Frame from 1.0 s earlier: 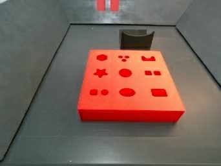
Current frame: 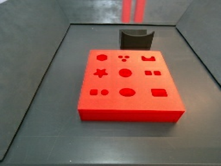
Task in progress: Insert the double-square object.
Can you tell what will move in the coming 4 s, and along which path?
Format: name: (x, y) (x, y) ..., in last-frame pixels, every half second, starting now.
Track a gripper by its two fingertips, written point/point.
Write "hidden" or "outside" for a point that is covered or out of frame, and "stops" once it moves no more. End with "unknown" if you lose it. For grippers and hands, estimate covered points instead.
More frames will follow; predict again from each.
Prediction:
red double-square peg: (135, 1) (147, 5) (158, 22) (162, 33) (165, 43) (162, 53) (158, 56) (157, 62) (156, 70)
robot gripper: outside outside (151, 21)/(174, 21) (154, 29)/(175, 29) (157, 40)/(178, 38) (154, 50)/(174, 49) (151, 53)/(171, 53) (149, 60)/(169, 60) (148, 68)/(167, 68)

